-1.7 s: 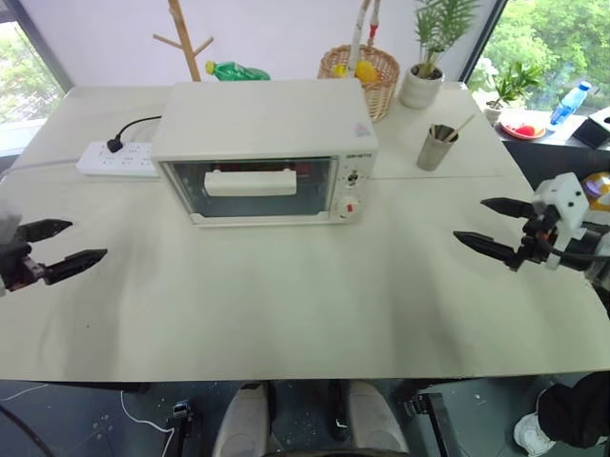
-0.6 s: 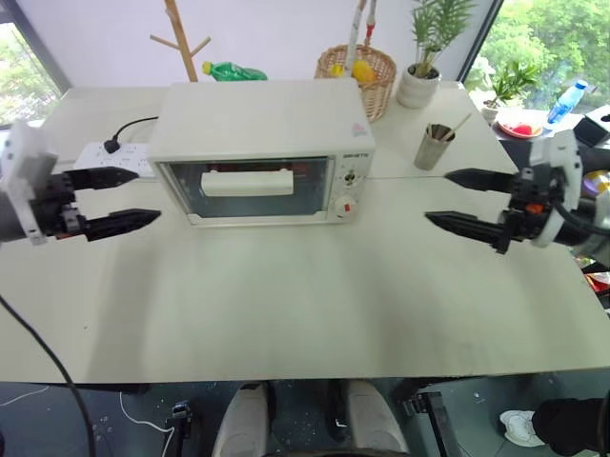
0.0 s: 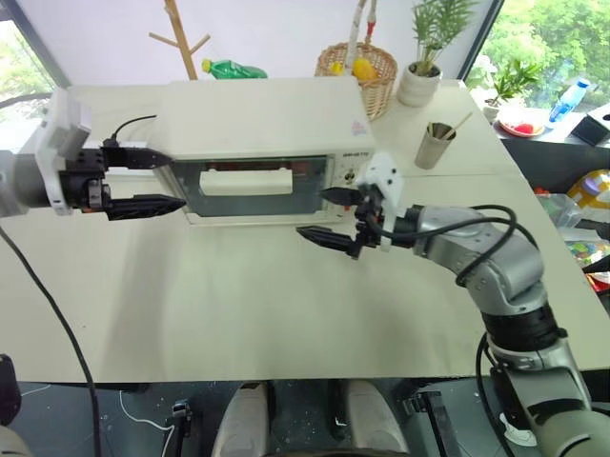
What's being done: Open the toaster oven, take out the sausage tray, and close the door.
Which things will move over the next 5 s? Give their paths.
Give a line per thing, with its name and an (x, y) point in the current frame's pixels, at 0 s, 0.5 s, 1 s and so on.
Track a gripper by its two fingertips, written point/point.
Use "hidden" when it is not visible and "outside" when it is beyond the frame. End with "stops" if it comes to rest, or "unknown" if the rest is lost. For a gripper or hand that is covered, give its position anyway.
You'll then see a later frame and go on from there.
glass oven door with white handle: (251, 188) (251, 188) (251, 188) (251, 188) (251, 188) (250, 189) (248, 196) (247, 205) (249, 208) (249, 213) (249, 226)
left gripper: (173, 160)/(187, 202) (181, 157)/(190, 184) (189, 154)/(193, 167) (193, 156)/(194, 160) (175, 161)/(180, 179) (145, 157)/(159, 198) (154, 143)/(169, 182) (181, 148)/(189, 170) (196, 183)/(197, 187) (202, 199)/(203, 203) (203, 215)/(203, 219)
right gripper: (318, 193)/(295, 229) (305, 206)/(286, 245) (291, 218)/(276, 261) (283, 224)/(270, 268) (286, 208)/(270, 251) (285, 189)/(267, 234) (278, 199)/(262, 248) (279, 214)/(264, 262) (281, 218)/(266, 265) (309, 234)/(297, 279) (366, 255)/(354, 301)

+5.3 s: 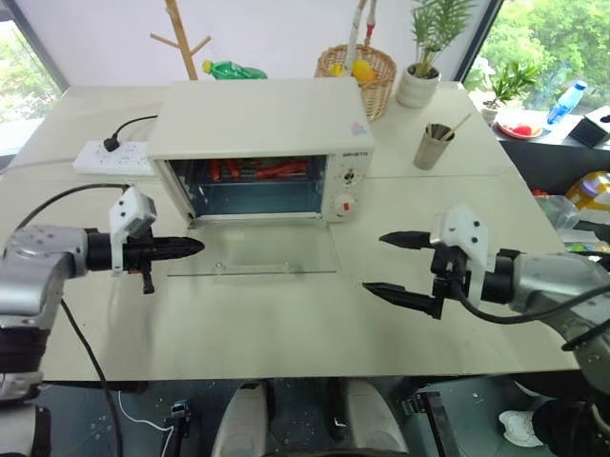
white toaster oven: (263, 149) (263, 149) (263, 149) (263, 149) (263, 149) (263, 149) (261, 147) (251, 149) stops
glass oven door with white handle: (255, 248) (255, 260) (255, 260) (256, 260) (258, 260) (259, 259) (261, 258) (254, 260) stops
metal baking tray: (254, 166) (254, 166) (254, 166) (254, 166) (254, 166) (254, 165) (252, 161) (243, 163) (244, 165) (245, 175) (248, 194)
red sausage: (214, 169) (214, 169) (214, 169) (214, 169) (214, 169) (214, 168) (212, 165) (202, 168) (203, 170) (201, 179) (201, 197)
red sausage: (230, 166) (230, 166) (230, 166) (230, 166) (230, 166) (230, 165) (228, 163) (219, 165) (220, 167) (218, 175) (219, 193)
red sausage: (280, 170) (280, 170) (280, 170) (280, 170) (280, 170) (280, 169) (276, 161) (267, 163) (268, 166) (270, 176) (274, 195)
left gripper: (204, 245)/(204, 248) (215, 245)/(215, 248) (173, 214)/(173, 217) (171, 208)/(171, 211) (176, 206)/(176, 209) (184, 206)/(184, 209) (190, 204)/(190, 207) (190, 202)/(190, 205) (192, 192)/(192, 196) (193, 176)/(193, 180) (195, 182)/(195, 186)
right gripper: (378, 239)/(362, 284) (360, 188)/(335, 231) (304, 176)/(277, 225) (285, 178)/(269, 210) (276, 177)/(269, 201) (273, 174)/(269, 193) (270, 169)/(267, 184) (260, 173)/(259, 180) (261, 176)/(261, 182) (261, 187)/(262, 192) (264, 207)/(265, 212)

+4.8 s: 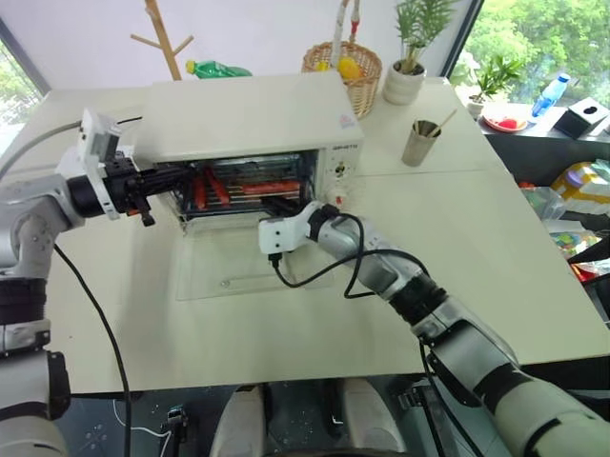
white toaster oven: (251, 149) (258, 150) (263, 149) stops
metal baking tray: (246, 188) (252, 204) (255, 213) (257, 219) (263, 235) (269, 239) (270, 240) (269, 239) (267, 237) stops
red sausage: (199, 189) (204, 209) (207, 220) (209, 225) (215, 243) (219, 252) (219, 254) (219, 254) (215, 251) (224, 246) (239, 240)
red sausage: (216, 186) (222, 204) (227, 215) (229, 220) (237, 235) (248, 235) (249, 234) (248, 235) (246, 232) (245, 230) (250, 227)
red sausage: (271, 188) (280, 205) (286, 215) (287, 218) (293, 233) (302, 234) (303, 233) (301, 232) (301, 231) stops
left gripper: (197, 170)/(197, 174) (191, 200)/(191, 203) (190, 195)/(190, 197) (197, 161)/(197, 164) (195, 179)/(196, 182) (176, 230)/(178, 234) (187, 249)/(187, 253) (219, 248)/(215, 252) (202, 248)/(200, 253) (210, 247)/(208, 253) (231, 239)/(225, 248)
right gripper: (260, 200)/(261, 205) (270, 218)/(271, 223) (276, 228)/(278, 233) (278, 232)/(280, 236) (285, 246)/(287, 251) (295, 248)/(296, 253) (296, 248)/(298, 253) (294, 248)/(295, 251) (294, 246)/(295, 249) stops

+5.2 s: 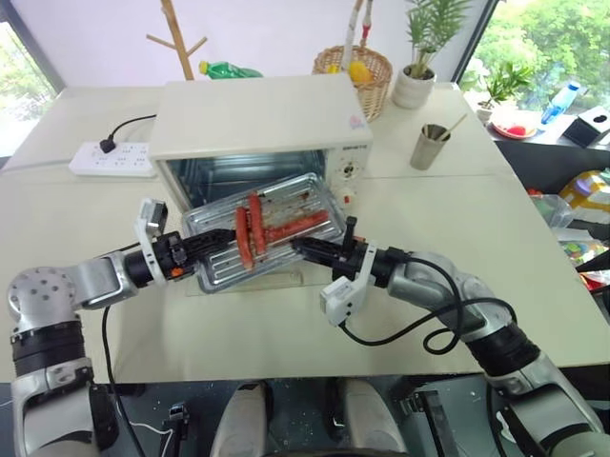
glass oven door with white handle: (263, 258) (263, 258) (263, 258) (263, 258) (263, 258) (263, 258) (263, 258) (262, 256) (258, 233) (255, 185) (257, 184)
metal baking tray: (263, 233) (263, 233) (258, 237) (251, 243) (205, 259) (132, 289) (86, 297) (55, 296) (46, 288) (90, 289) (173, 302)
red sausage: (243, 238) (243, 238) (243, 242) (241, 248) (198, 265) (133, 299) (88, 308) (47, 308) (37, 300) (84, 299) (166, 306)
red sausage: (256, 224) (256, 224) (256, 227) (252, 235) (207, 249) (139, 278) (91, 286) (49, 288) (39, 282) (88, 282) (183, 291)
red sausage: (296, 227) (296, 227) (294, 229) (287, 234) (244, 244) (180, 264) (134, 266) (91, 264) (78, 257) (124, 264) (216, 290)
left gripper: (235, 233)/(229, 244) (235, 235)/(232, 240) (232, 236)/(230, 239) (227, 243)/(225, 246) (180, 263)/(179, 266) (109, 303)/(109, 307) (61, 316)/(63, 319) (18, 320)/(21, 324) (7, 312)/(10, 316) (56, 303)/(58, 307) (146, 299)/(145, 303)
right gripper: (291, 241)/(293, 245) (291, 241)/(293, 245) (293, 240)/(296, 251) (297, 238)/(301, 260) (330, 240)/(332, 263) (354, 239)/(353, 249) (336, 256)/(336, 259) (323, 261)/(323, 264) (313, 242)/(314, 245) (320, 194)/(320, 198) (339, 214)/(339, 217)

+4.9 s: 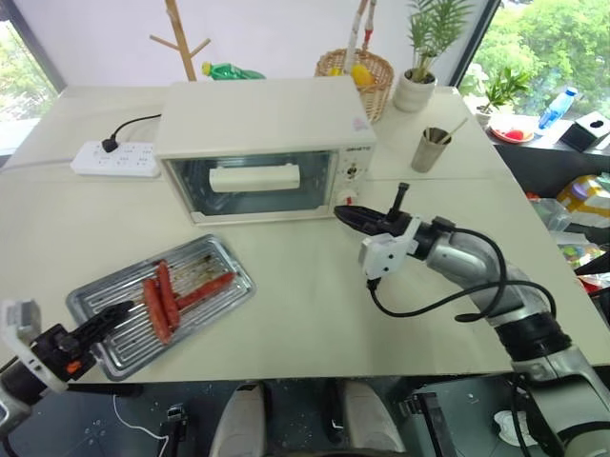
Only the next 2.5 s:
white toaster oven: (264, 148) (274, 148) (273, 150) (250, 155) (258, 151) (262, 149)
glass oven door with white handle: (255, 185) (263, 184) (262, 185) (241, 191) (248, 187) (252, 187)
metal baking tray: (162, 306) (218, 286) (249, 275) (236, 278) (242, 276) (244, 275)
red sausage: (156, 310) (206, 291) (234, 280) (219, 283) (225, 282) (227, 281)
red sausage: (168, 294) (246, 281) (290, 273) (275, 275) (280, 274) (282, 274)
red sausage: (205, 290) (259, 287) (289, 284) (274, 285) (278, 285) (280, 285)
left gripper: (133, 303)/(132, 307) (194, 283)/(193, 286) (226, 272)/(222, 276) (180, 276)/(181, 284) (111, 251)/(137, 268) (132, 206)/(154, 237)
right gripper: (335, 208)/(335, 212) (359, 235)/(359, 238) (373, 250)/(373, 253) (368, 250)/(368, 253) (357, 259)/(357, 262) (376, 242)/(376, 245)

